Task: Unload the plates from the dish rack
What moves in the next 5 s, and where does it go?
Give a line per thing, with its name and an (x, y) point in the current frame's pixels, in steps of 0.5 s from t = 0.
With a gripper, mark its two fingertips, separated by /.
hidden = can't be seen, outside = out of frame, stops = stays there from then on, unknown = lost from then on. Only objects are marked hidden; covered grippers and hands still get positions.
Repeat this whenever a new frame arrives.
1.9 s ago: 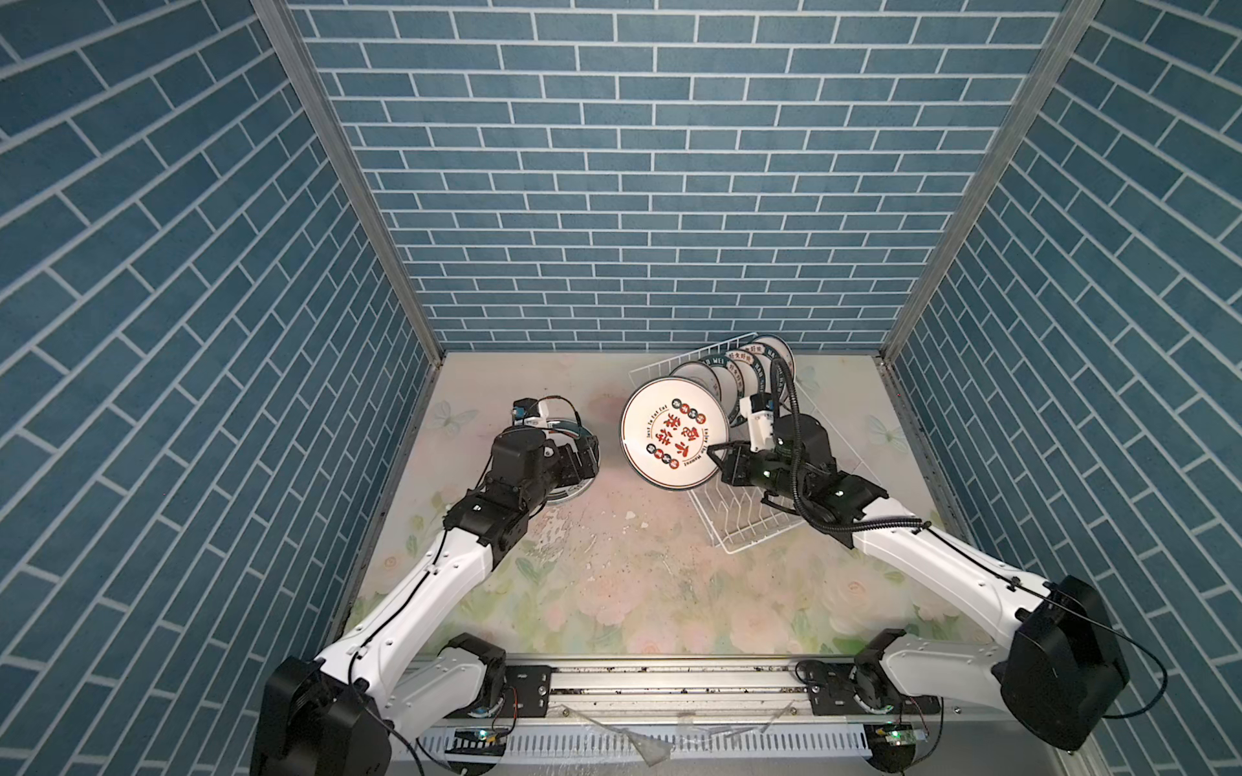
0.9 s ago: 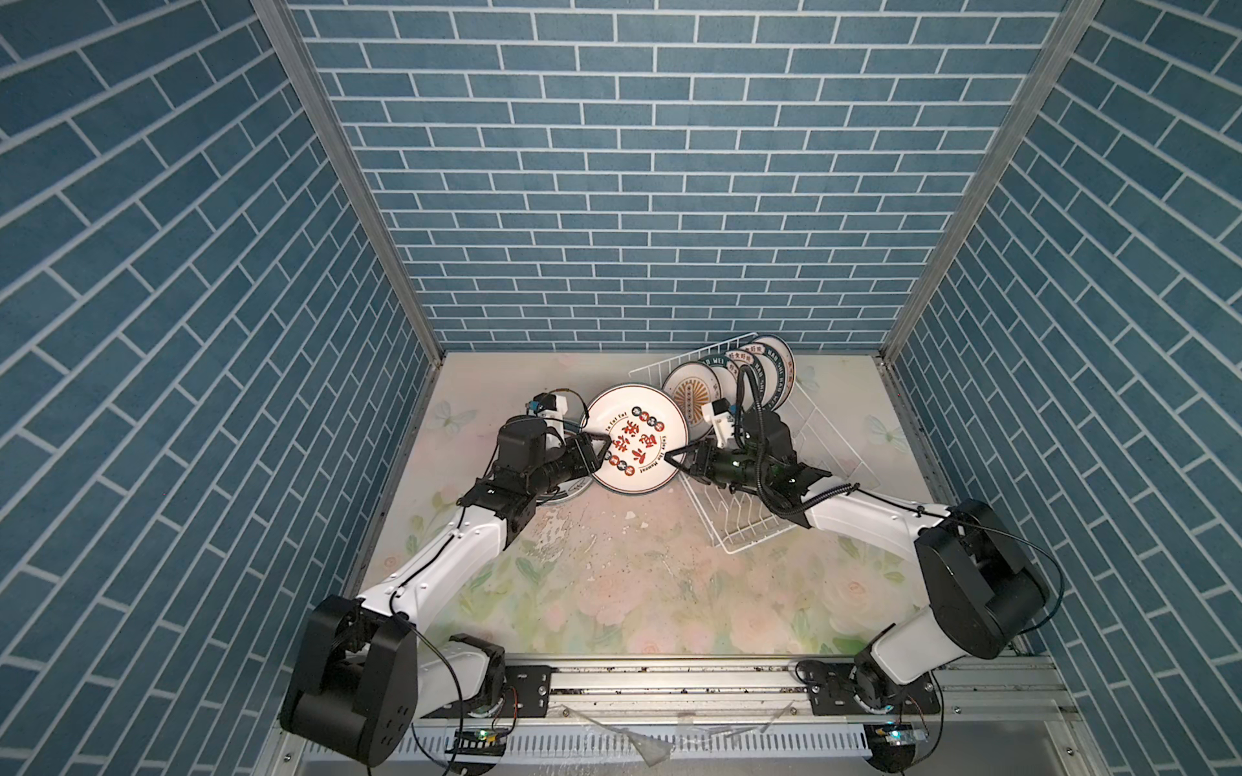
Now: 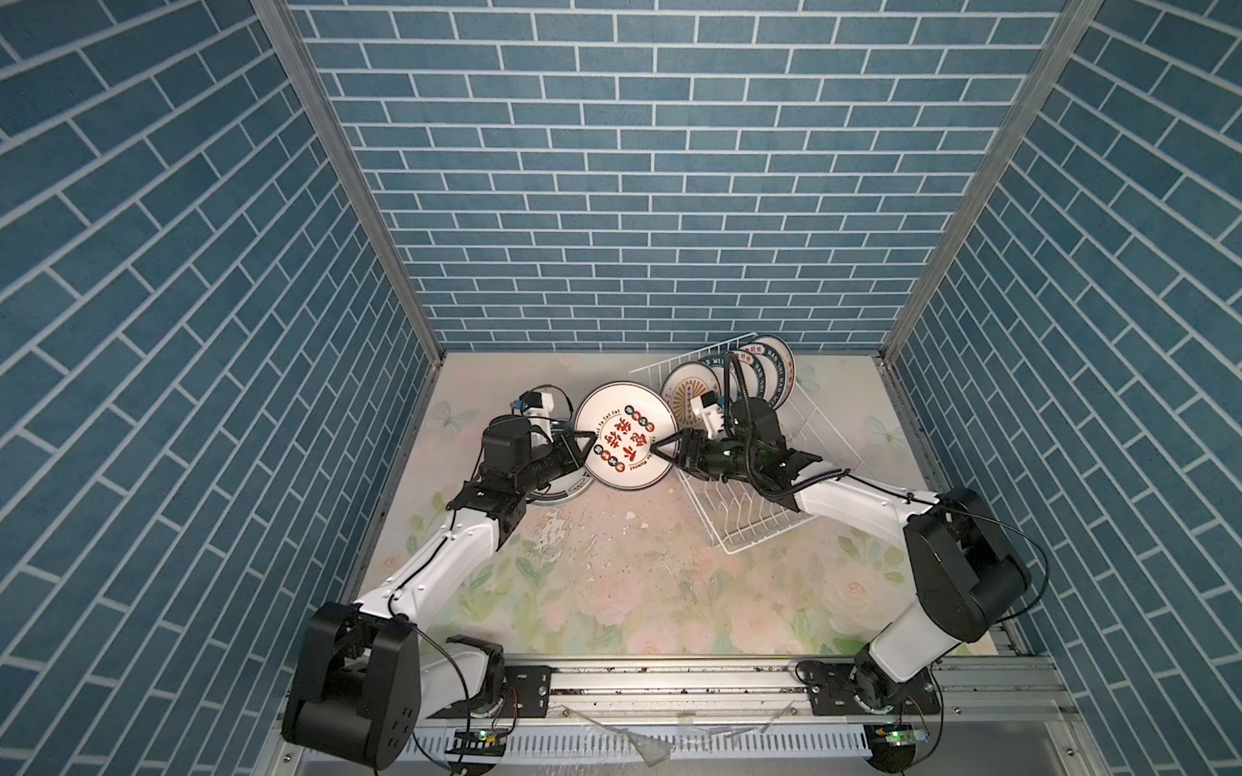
white plate with red characters: (625, 435) (574, 444) (548, 455) (536, 462) (539, 462) (542, 462) stops
robot's left gripper: (592, 437)/(594, 436) (548, 450)/(550, 448) (509, 461)/(512, 459) (505, 469)/(507, 467) (504, 470)/(508, 465) (502, 475)/(512, 465) (503, 478)/(518, 464) (504, 480)/(523, 460) (498, 476)/(530, 445) (533, 470)/(569, 445) (531, 465)/(569, 444)
robot's right gripper: (651, 448)/(665, 457) (676, 436)/(711, 437) (703, 441)/(746, 436) (703, 454)/(744, 446) (701, 457)/(741, 448) (700, 461)/(740, 451) (700, 462)/(740, 452) (700, 462)/(740, 452) (707, 461)/(749, 453) (699, 420)/(739, 413) (700, 400)/(733, 395)

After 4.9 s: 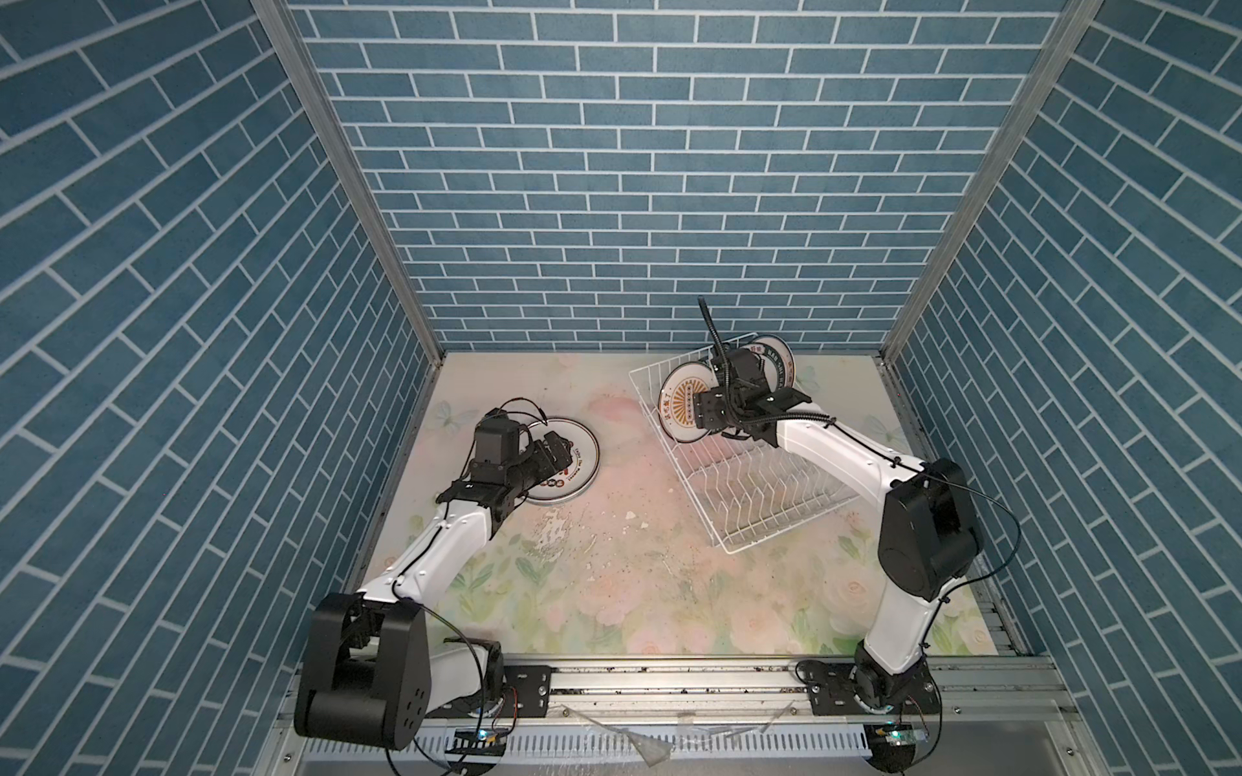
orange sunburst plate: (691, 402) (690, 402) (688, 401) (684, 398) (687, 398) (696, 379) (701, 373) (675, 411) (633, 441) (624, 445) (624, 451)
robot's left gripper: (531, 466)/(568, 443) (534, 464)/(572, 444) (533, 460)/(571, 441) (536, 462)/(573, 443) (532, 462)/(569, 442) (535, 461)/(572, 442) (550, 452)/(584, 437) (568, 446)/(596, 434) (580, 451)/(603, 439) (598, 442)/(604, 437) (604, 435)/(605, 434)
robot's right gripper: (697, 406)/(731, 400) (705, 398)/(728, 395) (699, 400)/(712, 399) (699, 391)/(703, 390) (700, 389)/(703, 388) (715, 372)/(718, 371) (730, 374)/(733, 373) (699, 412)/(701, 413) (657, 439)/(659, 440) (646, 444)/(647, 445) (643, 439)/(656, 445)

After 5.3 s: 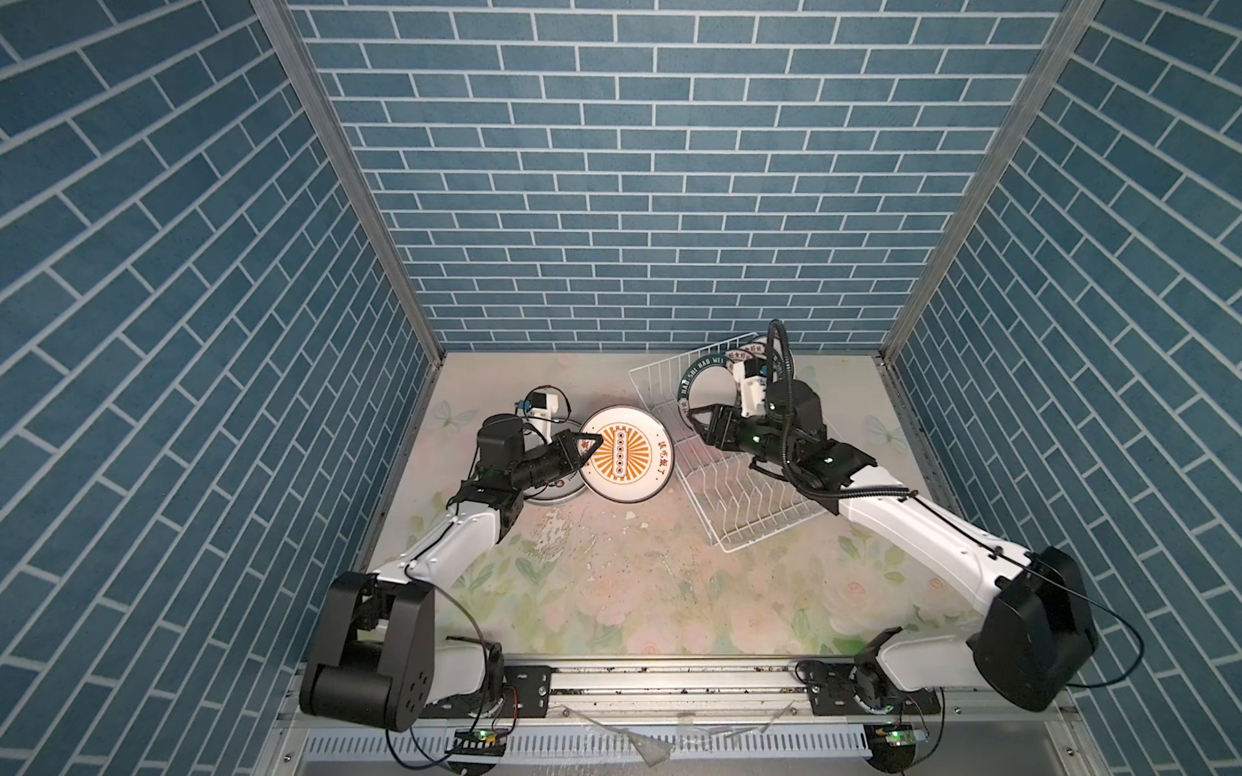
orange sunburst plate: (625, 454) (613, 495) (621, 532) (626, 541) (633, 540) stops
robot's left gripper: (600, 440)/(602, 439) (589, 478)/(592, 477) (602, 510)/(605, 509) (607, 519)/(609, 519) (614, 520)/(616, 519) (610, 527)/(617, 525) (605, 533)/(618, 529) (598, 531)/(619, 526) (565, 530)/(608, 523) (535, 509)/(582, 501) (514, 516)/(562, 501)
robot's right gripper: (689, 413)/(711, 416) (739, 398)/(768, 400) (749, 393)/(780, 395) (744, 389)/(772, 390) (734, 389)/(760, 390) (729, 380)/(753, 381) (725, 390)/(746, 391) (726, 386)/(738, 386) stops

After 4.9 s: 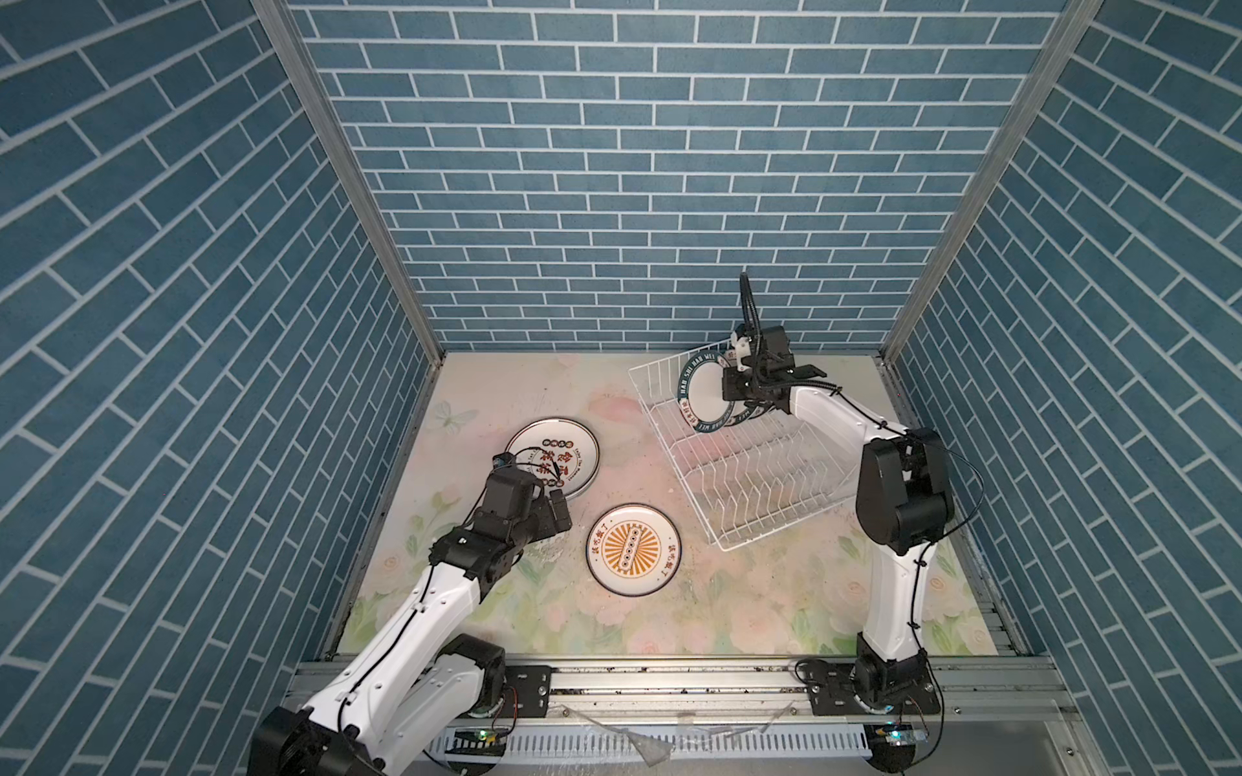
green-rimmed white plate: (708, 388) (712, 380) (687, 415) (657, 452) (636, 471) (619, 488) (619, 495) (619, 503) (617, 529) (623, 538) (623, 542)
robot's left gripper: (516, 516)/(564, 502) (518, 514)/(566, 500) (520, 507)/(567, 498) (564, 501)/(603, 498) (576, 497)/(608, 493) (592, 494)/(604, 493) (603, 492)/(605, 492) (596, 499)/(598, 499) (591, 530)/(594, 529) (597, 536)/(600, 535) (592, 542)/(603, 538)
robot's right gripper: (727, 382)/(729, 382) (748, 354)/(751, 353) (710, 410)/(713, 409) (680, 455)/(681, 455) (650, 480)/(652, 480) (647, 483)/(650, 484) (644, 494)/(659, 498) (663, 478)/(688, 478) (710, 458)/(750, 455) (744, 445)/(788, 447) (746, 456)/(789, 457)

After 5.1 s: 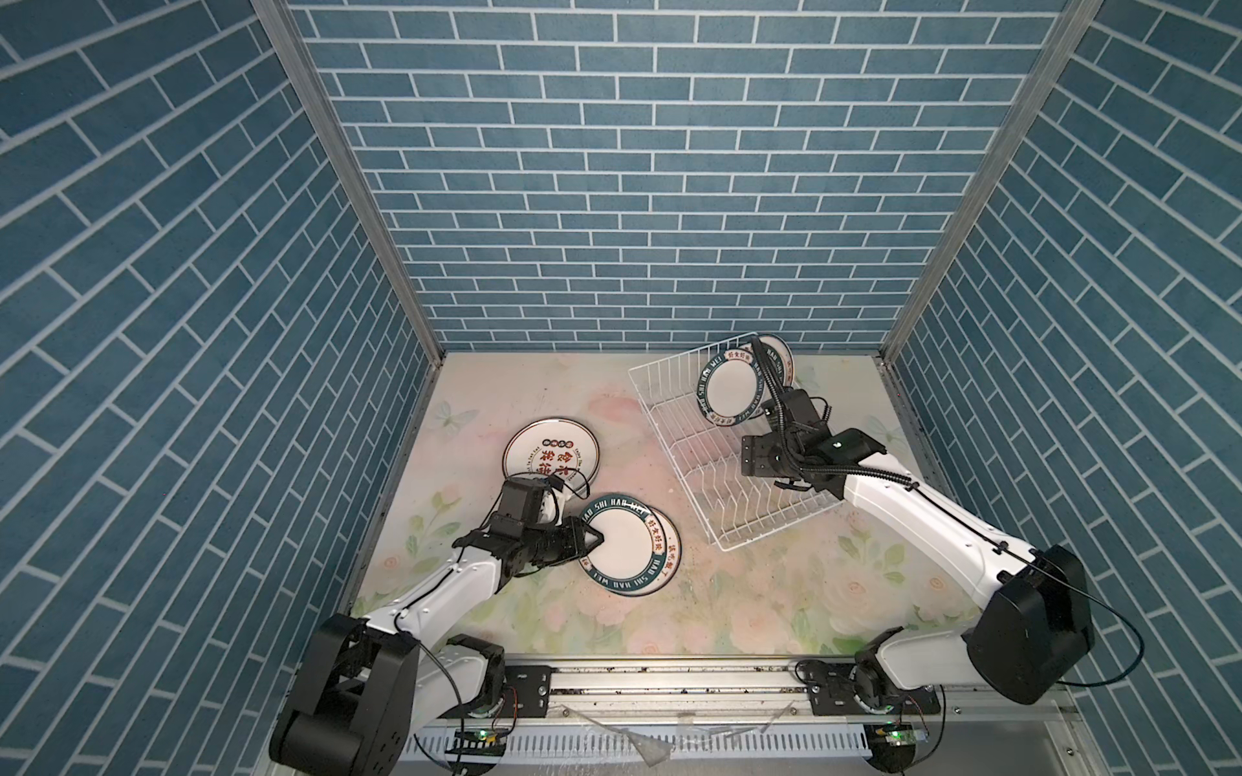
robot's left gripper: (591, 543)/(603, 538) (588, 548)/(606, 543) (577, 554)/(605, 549) (583, 549)/(615, 548) (568, 543)/(612, 546) (546, 527)/(596, 529) (533, 524)/(583, 521) (525, 527)/(576, 520) (517, 522)/(570, 516) (514, 526)/(566, 519) (505, 525)/(558, 515)
robot's right gripper: (745, 454)/(788, 455) (744, 450)/(787, 450) (744, 454)/(786, 452) (746, 453)/(789, 452) (744, 439)/(785, 437) (732, 390)/(768, 389) (739, 374)/(770, 375) (738, 378)/(755, 378) (735, 376)/(744, 376) (740, 379)/(743, 379) (747, 361)/(750, 360)

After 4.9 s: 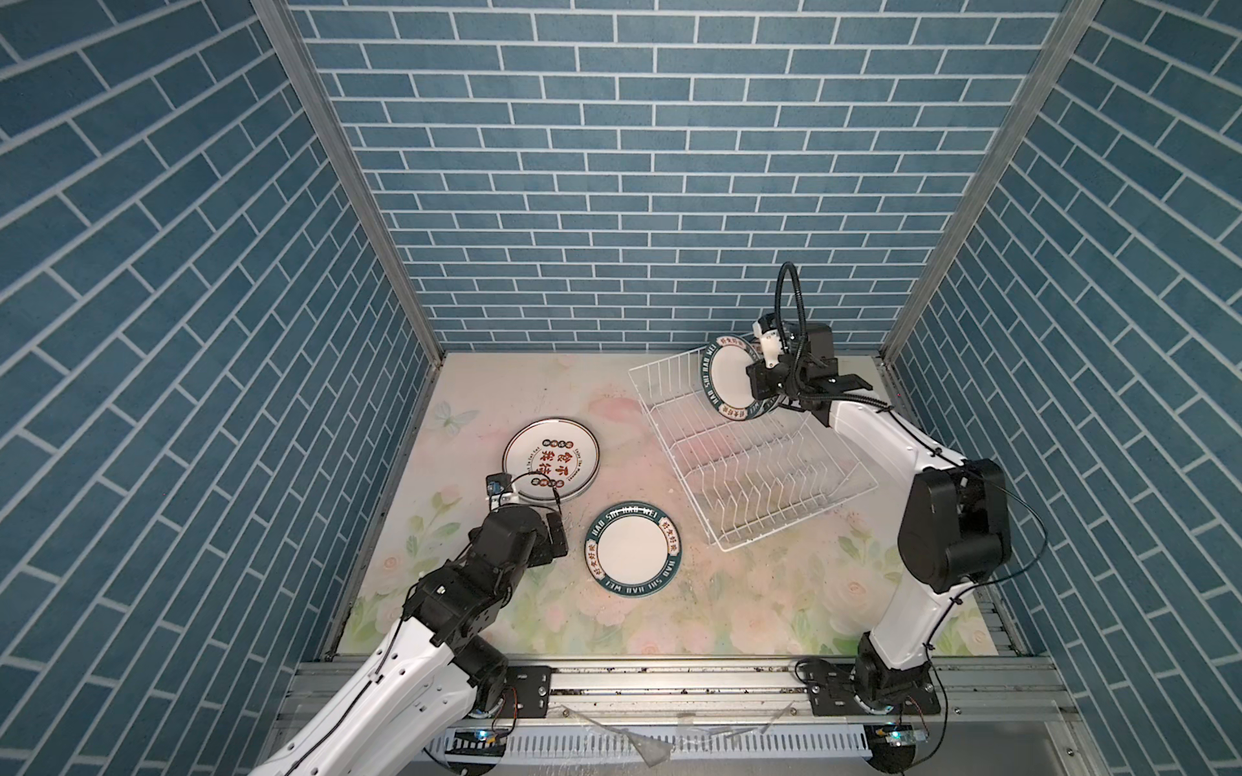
green-rimmed white plate: (734, 376) (737, 371) (728, 415) (677, 473) (646, 489) (630, 493) (625, 495) (627, 492) (629, 491) (620, 503) (614, 523)
robot's left gripper: (507, 526)/(559, 516) (502, 526)/(555, 517) (516, 520)/(567, 515) (531, 523)/(581, 520) (558, 517)/(601, 517) (571, 513)/(606, 509) (589, 507)/(607, 506) (598, 501)/(603, 500) (597, 500)/(601, 500) (590, 508)/(593, 508) (582, 527)/(584, 526)
robot's right gripper: (746, 370)/(749, 369) (756, 371)/(760, 370) (750, 419)/(753, 420) (698, 469)/(700, 470) (667, 483)/(669, 483) (649, 486)/(651, 486) (642, 490)/(644, 491) (642, 488)/(648, 491) (638, 491)/(652, 493) (662, 481)/(683, 479) (716, 457)/(746, 454)

